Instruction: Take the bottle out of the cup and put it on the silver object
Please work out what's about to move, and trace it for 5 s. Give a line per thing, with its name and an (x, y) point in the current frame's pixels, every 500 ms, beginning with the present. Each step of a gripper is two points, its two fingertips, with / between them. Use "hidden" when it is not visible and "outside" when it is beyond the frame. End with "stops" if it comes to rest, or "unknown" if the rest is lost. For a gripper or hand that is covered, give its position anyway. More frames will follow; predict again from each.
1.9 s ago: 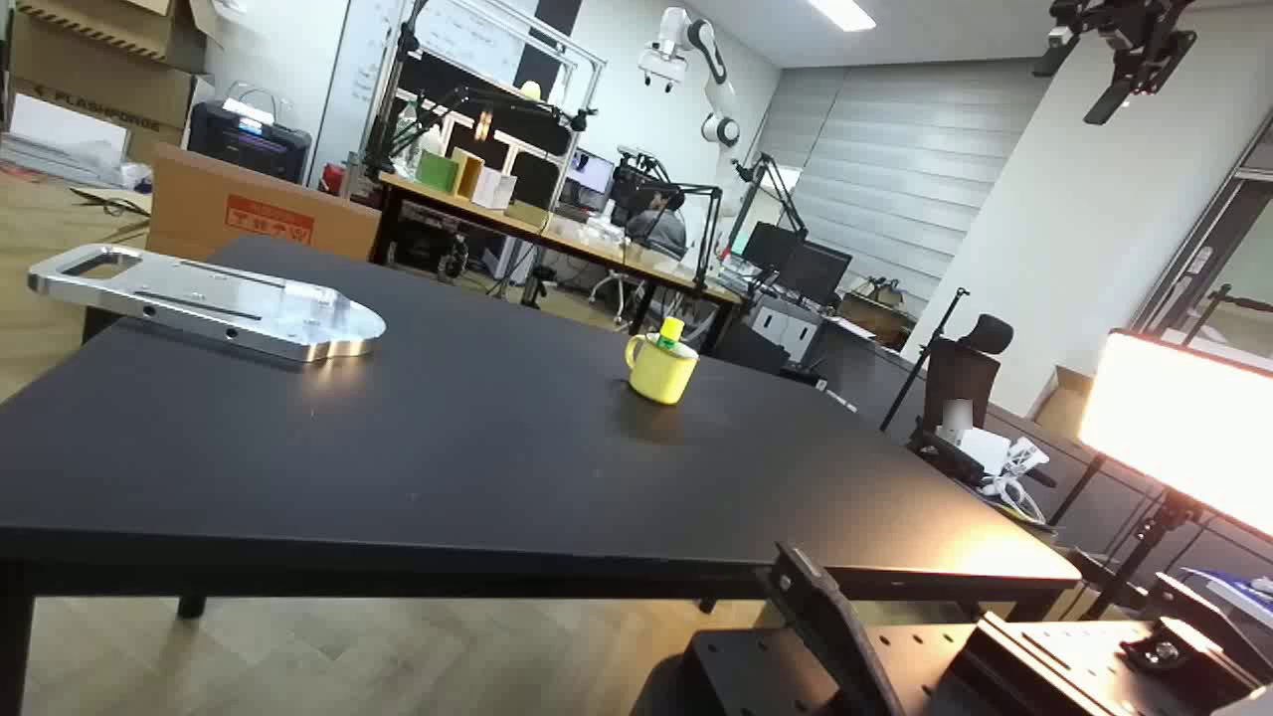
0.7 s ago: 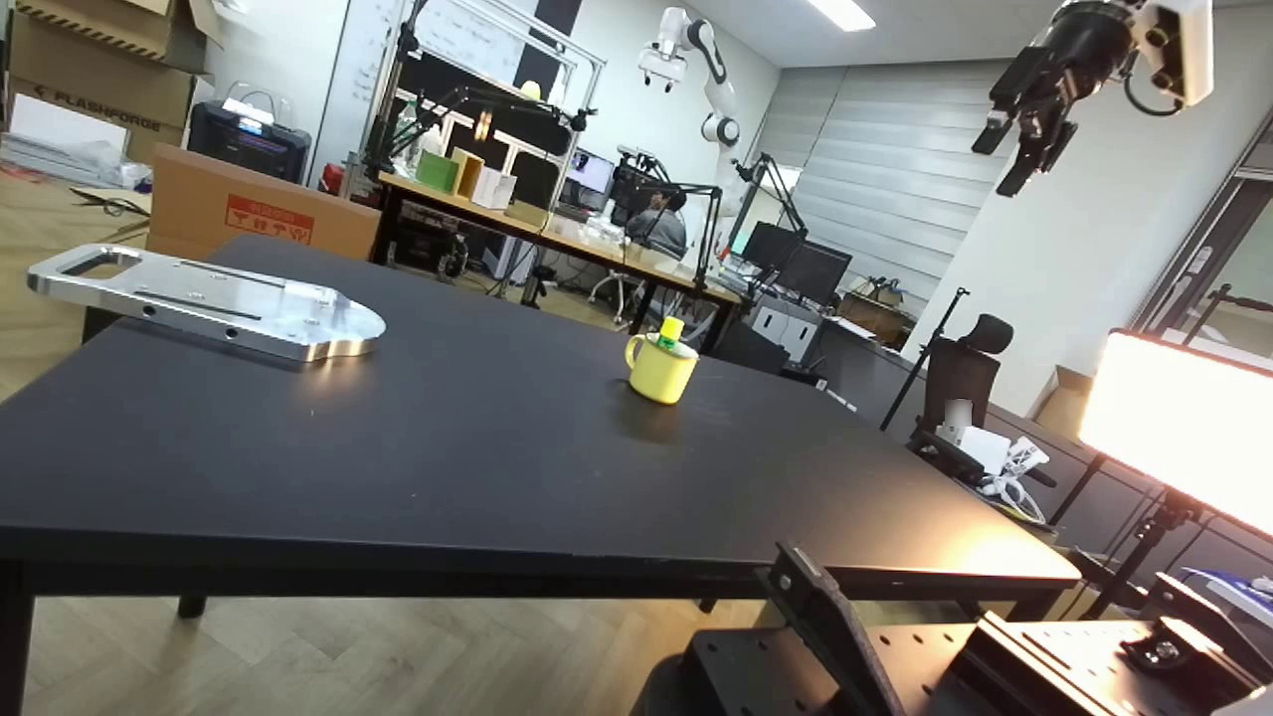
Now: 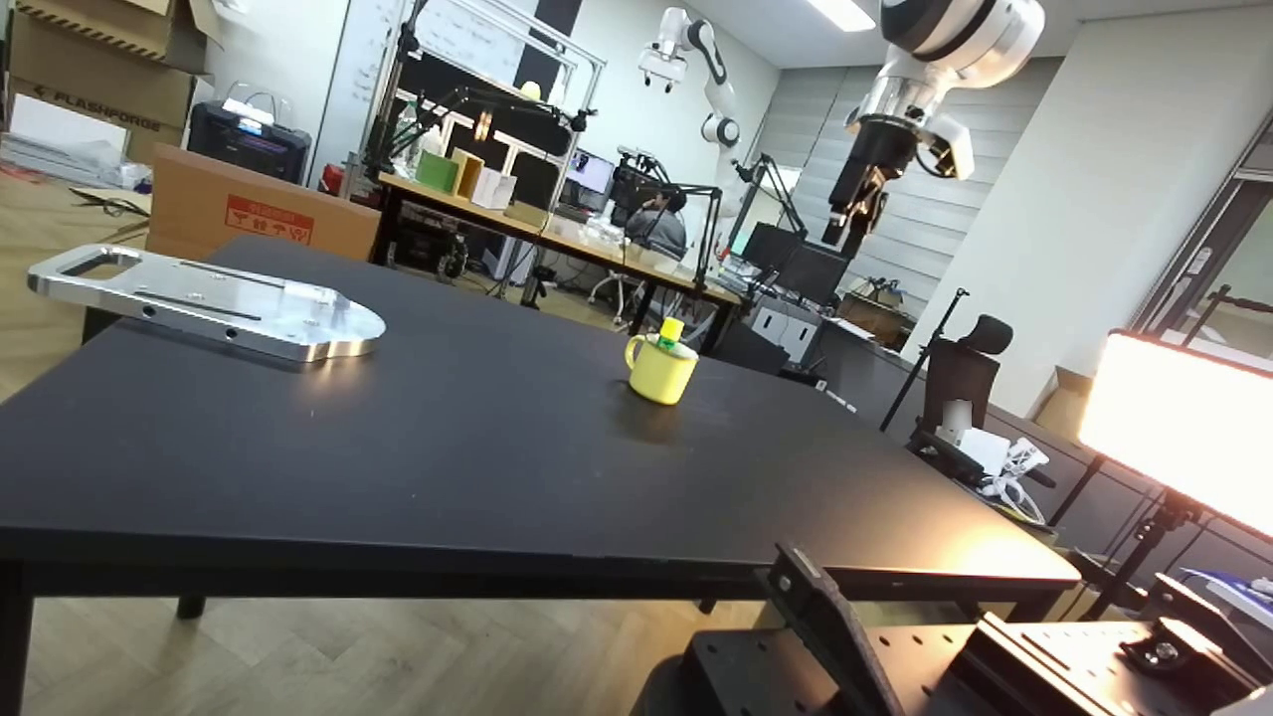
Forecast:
green bottle with yellow cap: (662, 354) (662, 354) (662, 354) (662, 354) (662, 354) (662, 354) (662, 354) (662, 354) (662, 354) (670, 332) (666, 274)
gripper: (847, 255)/(830, 244) (818, 248)/(800, 239) (813, 247)/(796, 238) (759, 243)/(741, 237) (713, 260)/(694, 254) (687, 294)/(670, 292) (671, 319)/(655, 318) (676, 332)/(662, 329) (670, 334)/(664, 334) (678, 315)/(672, 314) (675, 256)/(670, 255)

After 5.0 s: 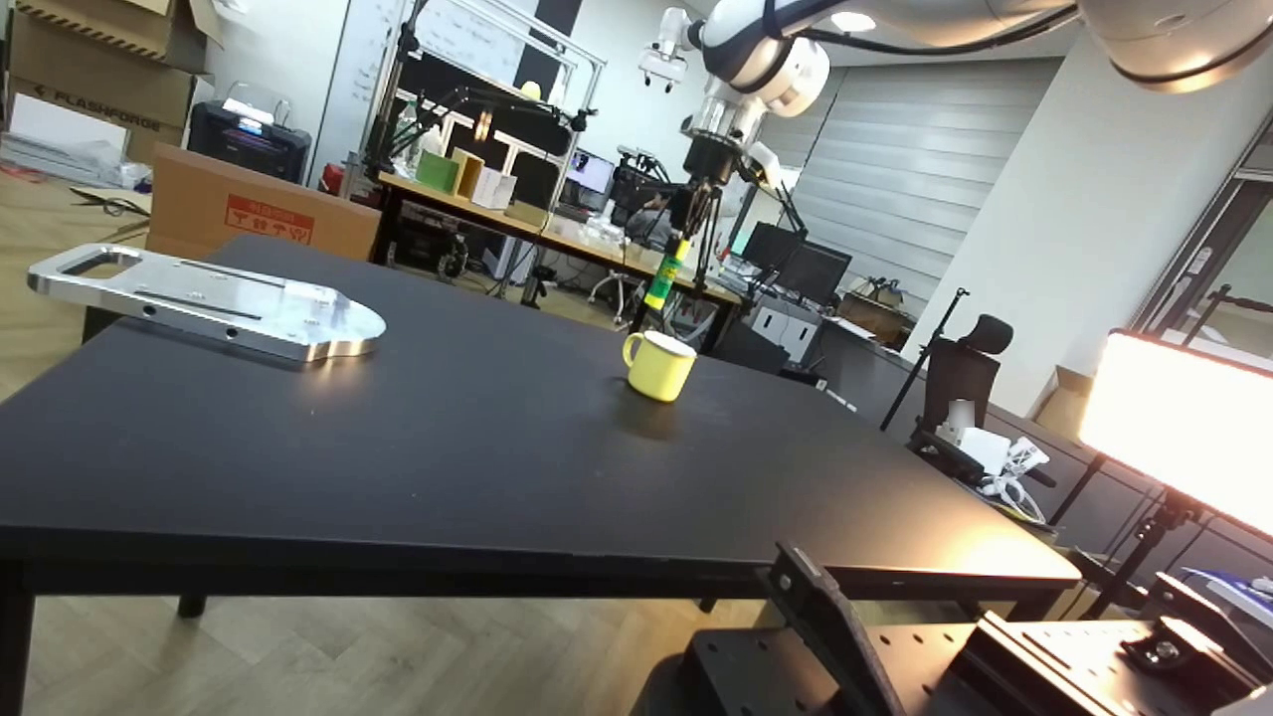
green bottle with yellow cap: (666, 274) (614, 248) (614, 248) (577, 247) (485, 236) (405, 230) (373, 233) (377, 240) (387, 243) (387, 248) (378, 256)
gripper: (675, 256)/(670, 255) (620, 225)/(617, 226) (622, 226)/(619, 227) (592, 225)/(589, 227) (490, 208)/(488, 211) (404, 192)/(407, 199) (374, 209)/(382, 219) (375, 207)/(383, 216) (383, 214)/(392, 224) (391, 220)/(402, 231) (376, 227)/(390, 240)

